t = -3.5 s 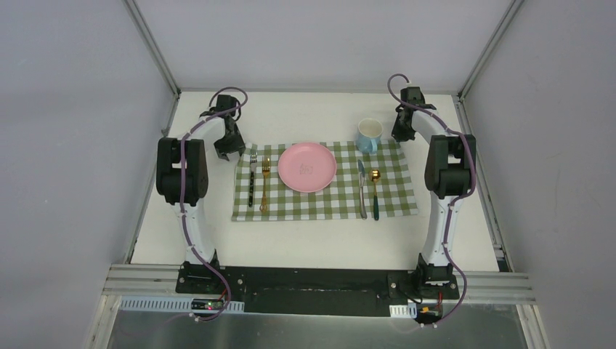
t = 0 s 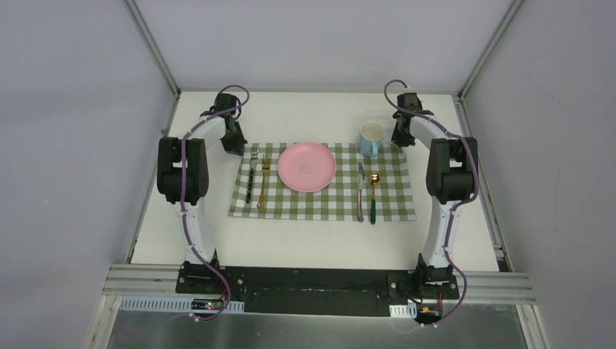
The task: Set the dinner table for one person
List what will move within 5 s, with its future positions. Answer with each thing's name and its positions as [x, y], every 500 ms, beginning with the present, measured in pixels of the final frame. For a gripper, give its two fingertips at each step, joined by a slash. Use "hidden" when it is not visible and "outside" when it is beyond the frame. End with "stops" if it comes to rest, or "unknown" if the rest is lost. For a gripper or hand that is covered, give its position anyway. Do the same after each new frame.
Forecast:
robot's left gripper: [244, 152]/[244, 152] [237, 147]/[244, 145] [232, 128]/[245, 124] [281, 186]/[291, 187] [281, 133]/[310, 136] [263, 136]/[288, 133] [255, 139]/[280, 135] [253, 143]/[278, 140] [252, 145]/[278, 142] [247, 145]/[273, 142] [240, 146]/[266, 143]
robot's right gripper: [401, 145]/[401, 145] [400, 144]/[406, 145] [371, 127]/[385, 126] [331, 199]/[349, 192] [375, 136]/[395, 136] [339, 146]/[356, 142] [335, 148]/[353, 144] [328, 151]/[354, 145] stops

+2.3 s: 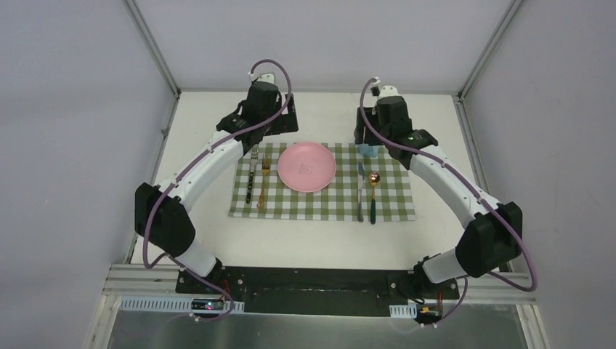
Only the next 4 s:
robot's left gripper: [267, 123]/[293, 121] [257, 138]/[281, 134] [254, 142]/[279, 139] [253, 144]/[278, 142] [251, 146]/[276, 144] [241, 145]/[267, 142] stops
robot's right gripper: [355, 133]/[373, 132] [336, 147]/[353, 142] [332, 151]/[354, 145] stops

